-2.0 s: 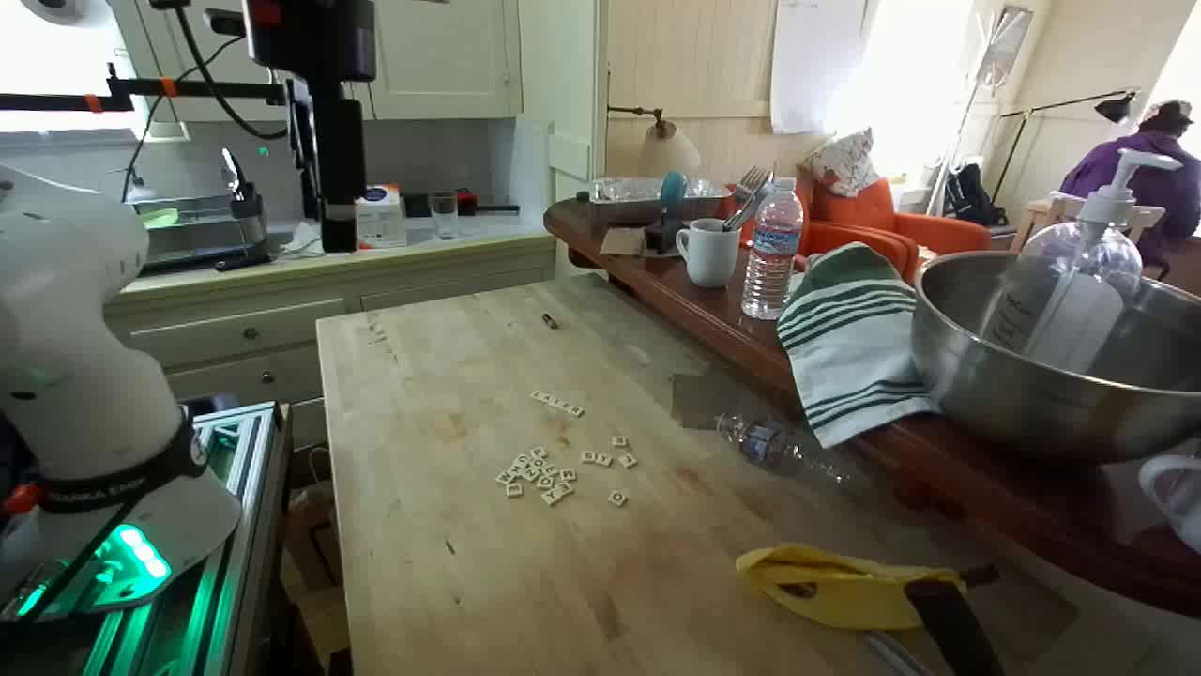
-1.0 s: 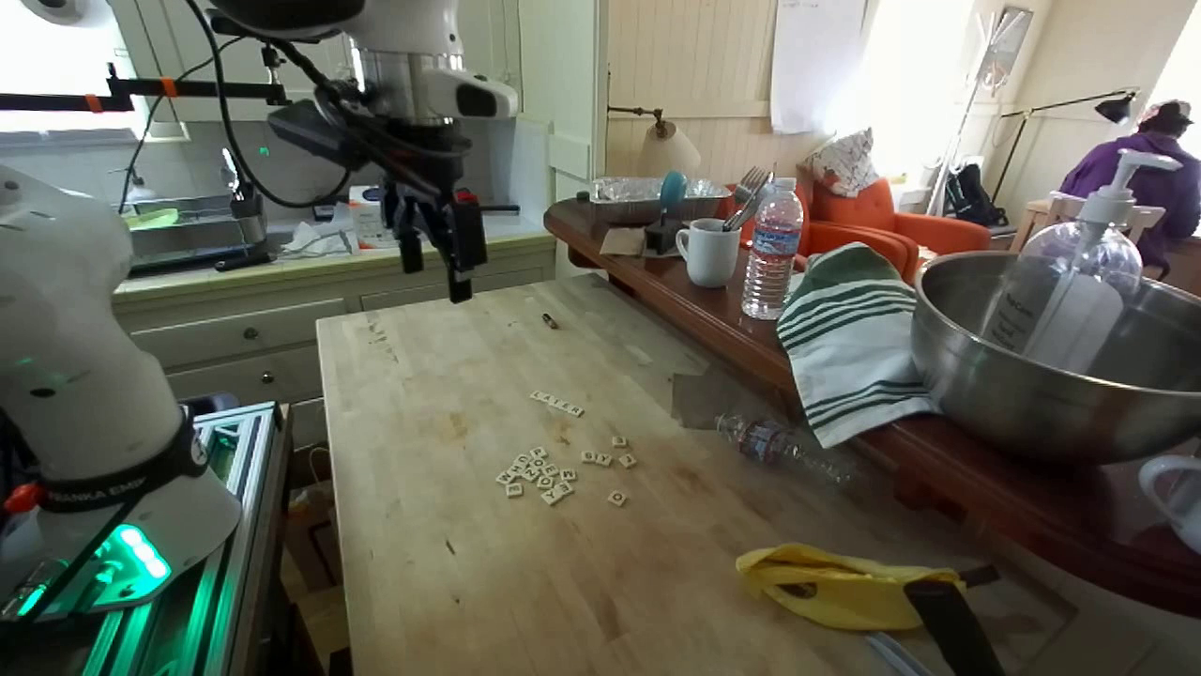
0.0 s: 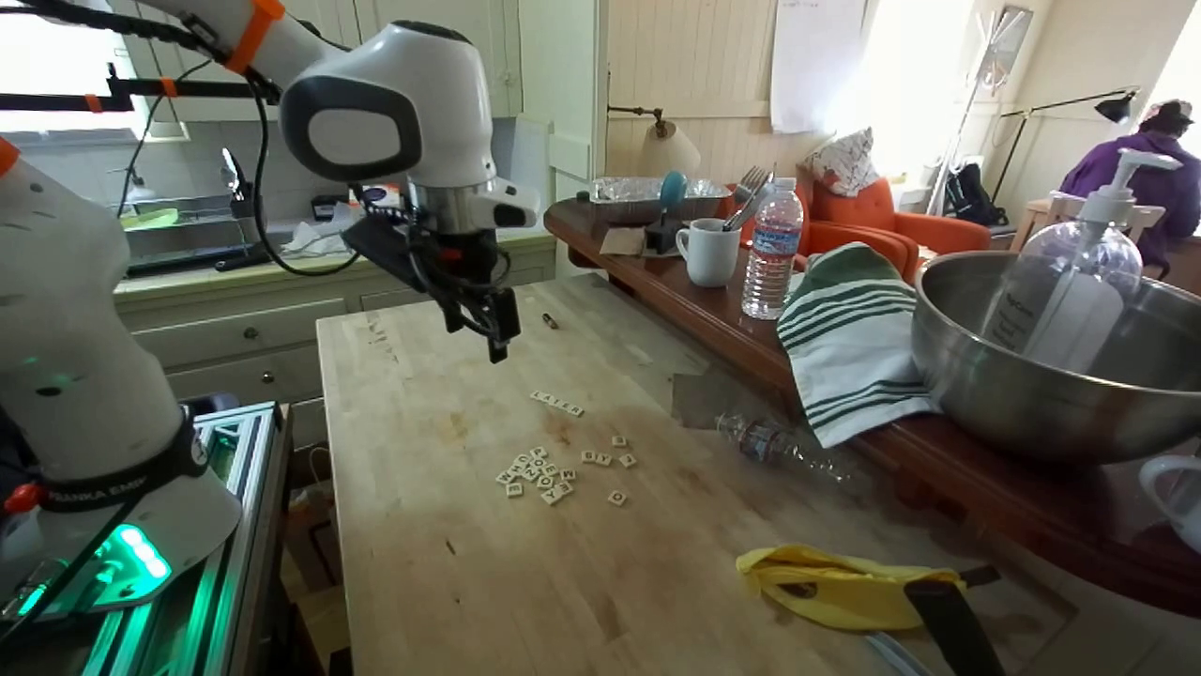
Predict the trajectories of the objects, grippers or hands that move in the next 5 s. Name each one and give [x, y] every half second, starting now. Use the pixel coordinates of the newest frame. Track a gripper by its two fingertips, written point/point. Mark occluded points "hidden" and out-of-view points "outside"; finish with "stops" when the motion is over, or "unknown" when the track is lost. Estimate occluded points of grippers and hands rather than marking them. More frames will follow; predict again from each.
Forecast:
gripper: [497, 359]/[456, 332] [533, 373]/[497, 348] [537, 385]/[523, 375] [535, 387]/[535, 387] stops

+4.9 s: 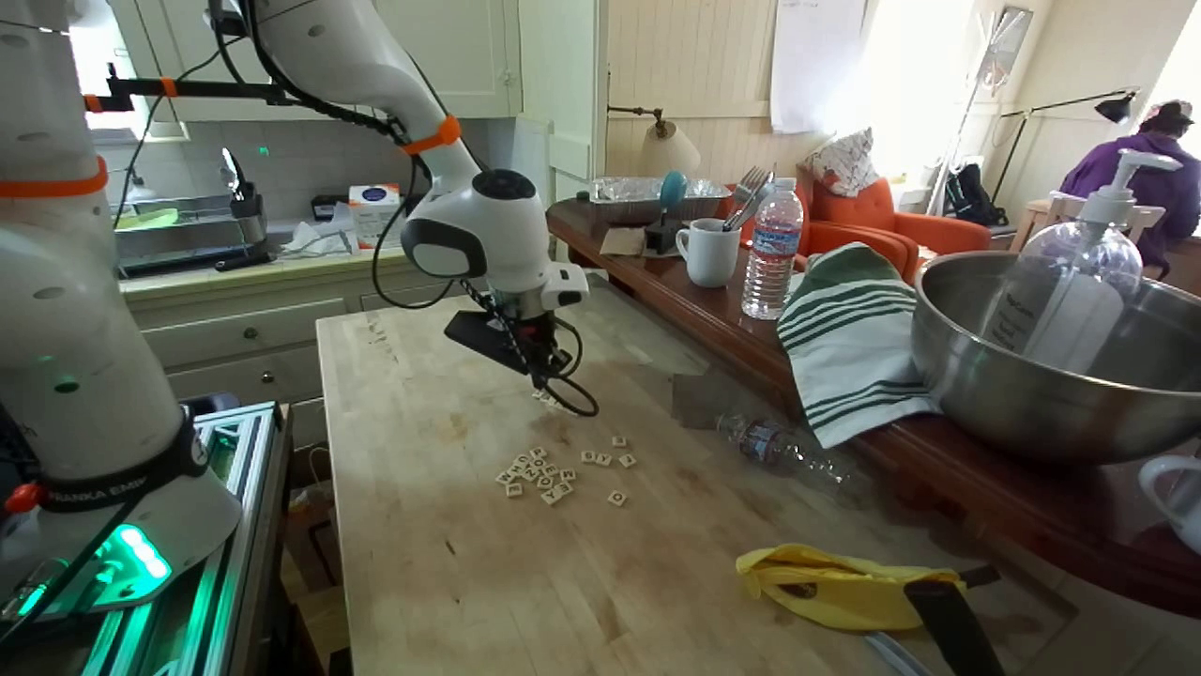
cream letter tile: [539, 394] [538, 395] [537, 400] [533, 428] [532, 442] stops
gripper: [541, 384]/[540, 384] [536, 390]/[536, 390] [533, 392]/[533, 392] [526, 424]/[525, 424] [535, 426]/[534, 426] [553, 380]/[553, 380] [577, 378]/[577, 378] [602, 400]/[602, 400] [621, 424]/[621, 423] stops

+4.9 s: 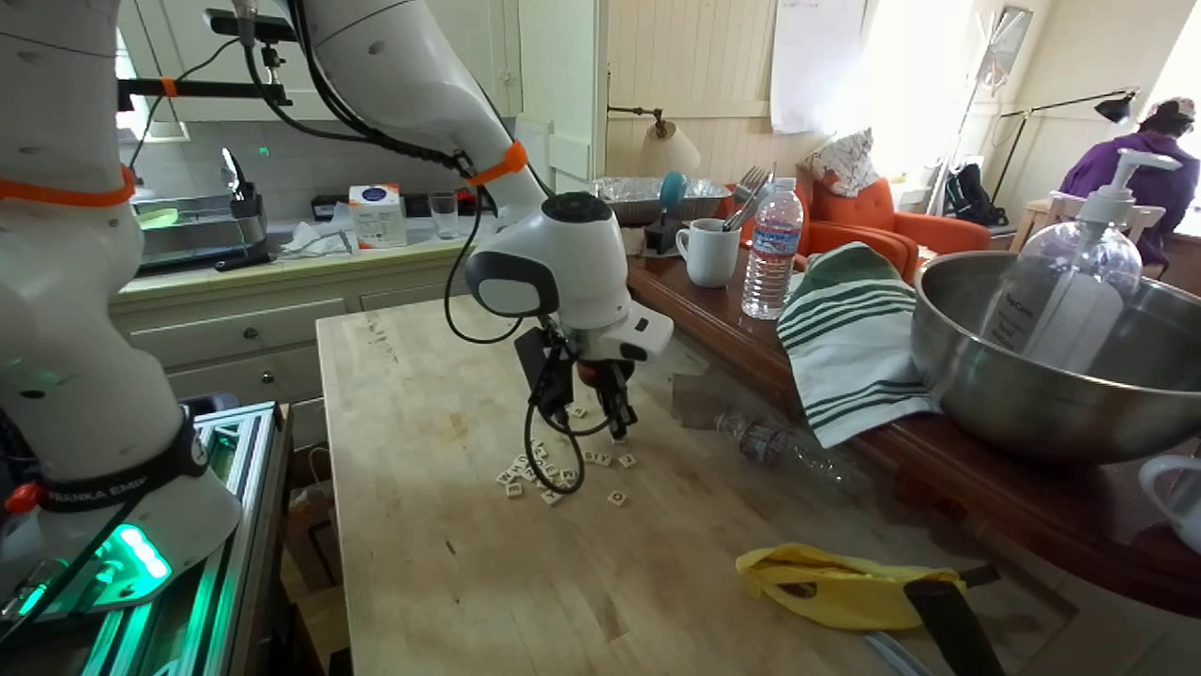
cream letter tile: [619, 441] [602, 421] [587, 402] [572, 394] [551, 393] [537, 394] [530, 395] stops
gripper: [618, 435]/[618, 434] [607, 413]/[607, 413] [592, 391]/[592, 391] [577, 385]/[577, 384] [553, 388]/[552, 388] [541, 390]/[540, 390] [535, 391]/[535, 391] [528, 392]/[528, 392] [506, 385]/[506, 385] [508, 375]/[508, 375] [516, 382]/[516, 381]

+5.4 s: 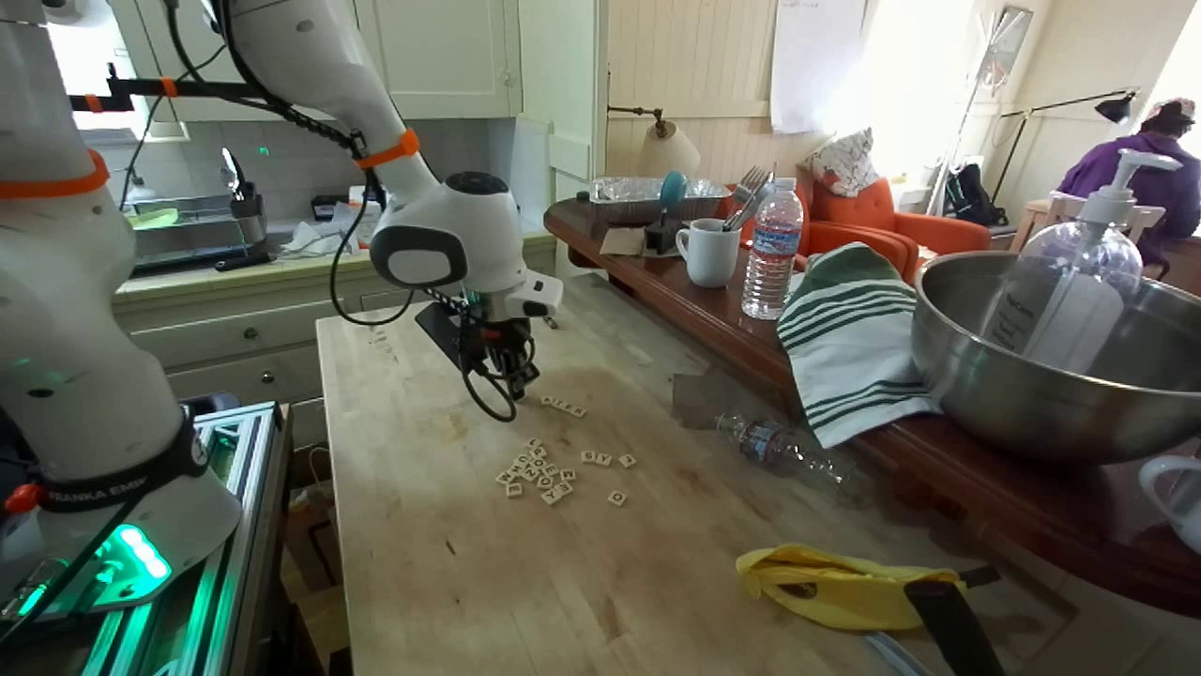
gripper: [518, 396]/[517, 396] [522, 400]/[522, 399] [523, 404]/[522, 404] [520, 404]/[520, 404] [515, 405]/[514, 405] [503, 390]/[502, 390] [500, 381]/[499, 380] [495, 384]/[495, 384] [506, 392]/[506, 391] [506, 399]/[506, 399] [517, 400]/[517, 400]

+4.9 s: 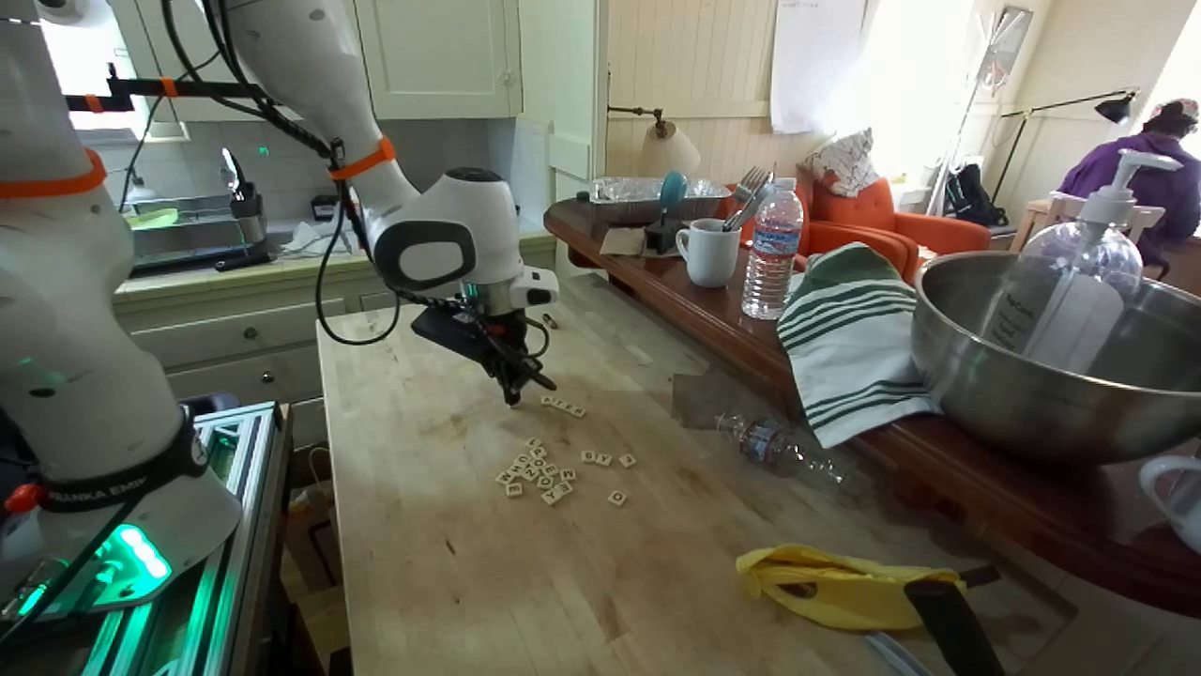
cream letter tile: [510, 402] [519, 400] [526, 397] [530, 396] stops
gripper: [514, 400]/[514, 400] [523, 398]/[523, 398] [530, 397]/[529, 397] [535, 396]/[535, 396] stops

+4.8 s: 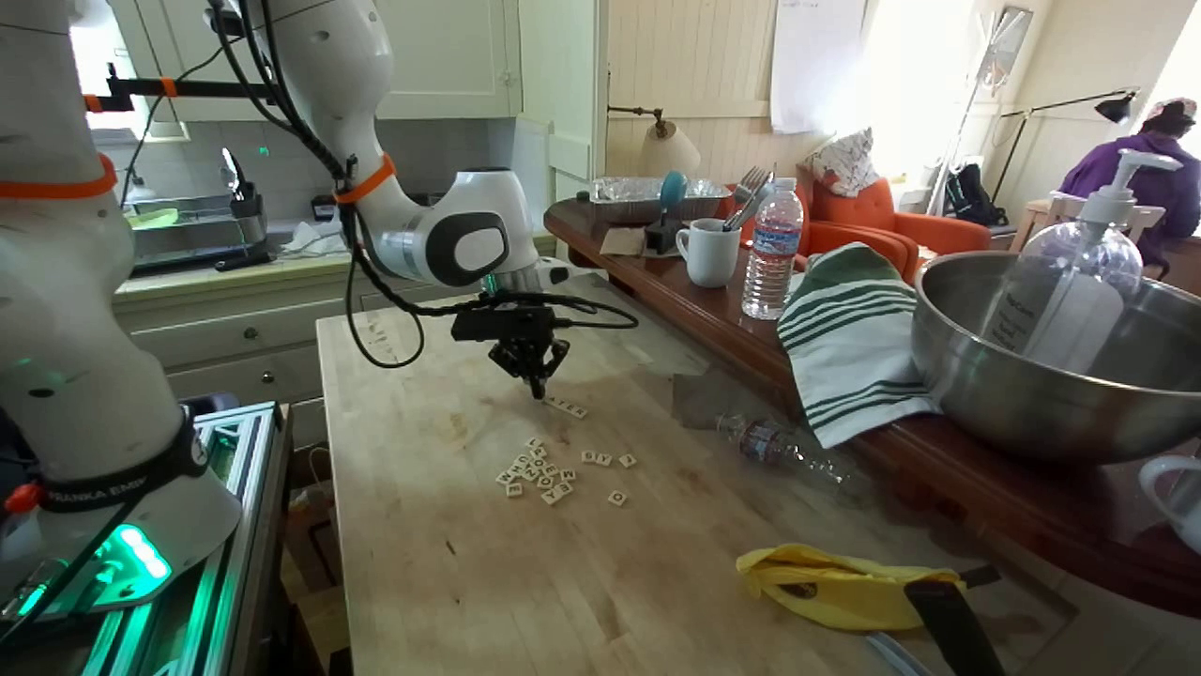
gripper: [541, 394]/[540, 394] [542, 394]/[542, 394] [549, 393]/[549, 393] [550, 393]/[549, 393] [548, 392]/[547, 392] [538, 375]/[537, 375] [537, 365]/[537, 365] [532, 376]/[532, 376] [533, 384]/[533, 384] stops

